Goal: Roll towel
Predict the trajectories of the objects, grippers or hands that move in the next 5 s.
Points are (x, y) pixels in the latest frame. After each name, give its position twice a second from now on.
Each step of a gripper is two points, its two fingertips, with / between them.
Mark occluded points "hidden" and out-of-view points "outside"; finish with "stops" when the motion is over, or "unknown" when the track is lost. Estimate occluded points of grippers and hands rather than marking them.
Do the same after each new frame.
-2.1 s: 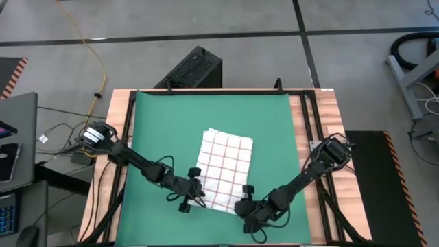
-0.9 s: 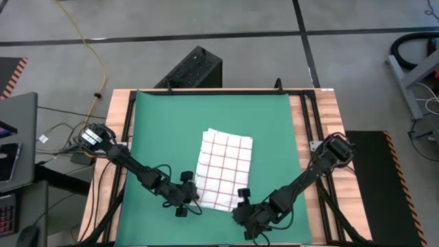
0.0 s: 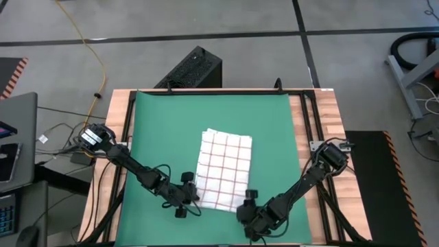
robot's left gripper: (200, 200)/(200, 200) (197, 201)/(197, 201) (194, 206)/(191, 211) (201, 197)/(195, 205) (198, 197)/(195, 203) (198, 199)/(198, 200) (201, 200)/(201, 201) (205, 193)/(205, 193) (203, 188)/(203, 188) (204, 182)/(204, 182) (204, 181)/(204, 183)
robot's right gripper: (239, 213)/(240, 204) (242, 206)/(242, 206) (242, 208)/(242, 207) (241, 209)/(241, 208) (241, 209)/(241, 208) (243, 214)/(243, 213) (246, 213)/(246, 212) (246, 212)/(246, 211) (249, 198)/(249, 198) (248, 193)/(248, 193) (248, 193)/(248, 192)

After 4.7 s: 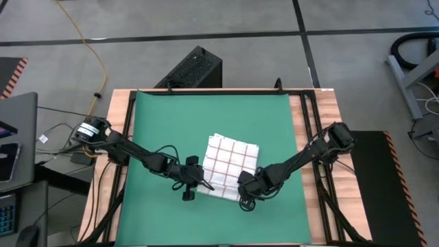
robot's left gripper: (204, 183)/(204, 183) (203, 181)/(203, 185) (205, 182)/(205, 183) (205, 193)/(205, 193) (212, 181)/(212, 181) (212, 184)/(212, 184) (210, 183)/(210, 183) (210, 182)/(210, 182) (210, 183)/(210, 183) stops
robot's right gripper: (248, 193)/(248, 193) (248, 193)/(248, 192) (248, 192)/(248, 192) (247, 192)/(248, 192) (248, 193)/(248, 192) (248, 193)/(248, 192) (246, 195)/(246, 192) (247, 211)/(244, 199) (242, 208)/(240, 196) (244, 204)/(243, 194) (247, 197)/(247, 196)

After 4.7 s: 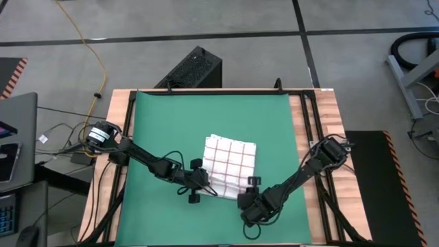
white checkered towel: (227, 167) (226, 170) (225, 172) (223, 174) (224, 174) (225, 175) (222, 175) (218, 173) (216, 172) (212, 170) (212, 170)
robot's left gripper: (209, 185)/(209, 185) (208, 188)/(208, 188) (205, 195)/(205, 195) (204, 201)/(204, 201) (209, 189)/(209, 189) (208, 190)/(208, 190) (205, 194)/(205, 194) (204, 196)/(204, 196) (203, 196)/(203, 196) (200, 192)/(200, 192) (205, 190)/(205, 190)
robot's right gripper: (247, 198)/(247, 191) (247, 201)/(247, 200) (246, 202)/(246, 201) (245, 197)/(245, 197) (245, 197)/(245, 197) (246, 199)/(246, 198) (242, 190)/(242, 189) (242, 183)/(242, 183) (238, 178)/(239, 177) (237, 174)/(237, 174) (236, 174)/(236, 174)

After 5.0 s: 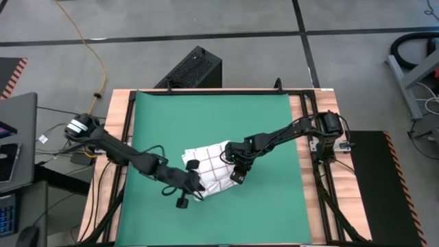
robot's left gripper: (205, 190)/(205, 190) (207, 197)/(207, 197) (201, 187)/(201, 187) (195, 185)/(195, 185) (195, 184)/(195, 184) (195, 184)/(195, 184) (194, 184)/(194, 184) (195, 184)/(195, 184) (199, 193)/(199, 193) (199, 197)/(199, 197) (200, 200)/(200, 200)
robot's right gripper: (236, 174)/(236, 174) (234, 173)/(235, 173) (234, 173)/(234, 173) (233, 173)/(234, 170) (232, 164)/(233, 157) (236, 180)/(231, 171) (237, 177)/(231, 167) (235, 170)/(234, 166) (242, 174)/(242, 173) (239, 170)/(239, 169) (229, 169)/(229, 168)

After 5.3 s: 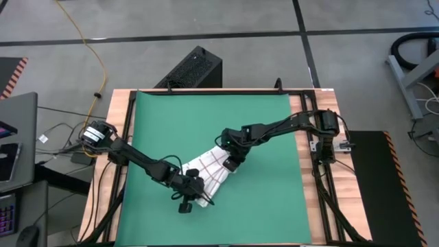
robot's left gripper: (200, 200)/(200, 200) (200, 192)/(200, 192) (206, 200)/(206, 200) (207, 206)/(207, 206) (206, 195)/(206, 195) (199, 184)/(199, 184) (195, 181)/(195, 181) stops
robot's right gripper: (229, 168)/(229, 167) (231, 169)/(232, 168) (231, 168)/(231, 168) (230, 168)/(230, 167) (230, 167)/(230, 167) (230, 167)/(230, 166) (234, 169)/(235, 169) (237, 168)/(239, 165) (244, 172)/(242, 168) (239, 176)/(232, 165) (237, 173)/(232, 162)

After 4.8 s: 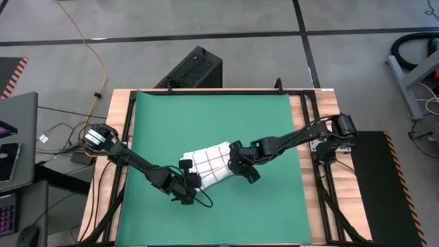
white checkered towel: (211, 166) (211, 166) (211, 166) (211, 166) (211, 166) (211, 166) (217, 176) (223, 185) (223, 182) stops
robot's left gripper: (193, 181)/(193, 181) (194, 180)/(194, 180) (194, 180)/(194, 180) (194, 180)/(194, 180) (194, 180)/(194, 180) (195, 181)/(195, 181) (200, 192)/(200, 192) (203, 200)/(203, 200) (203, 201)/(203, 201) (203, 199)/(203, 199) (210, 201)/(210, 201)
robot's right gripper: (237, 172)/(231, 161) (237, 169)/(231, 158) (237, 176)/(231, 165) (236, 174)/(230, 163) (236, 173)/(230, 163) (238, 169)/(236, 162) (244, 177)/(244, 175) (248, 187)/(248, 185) (247, 180)/(248, 179) (246, 178)/(246, 177) (245, 177)/(245, 176)

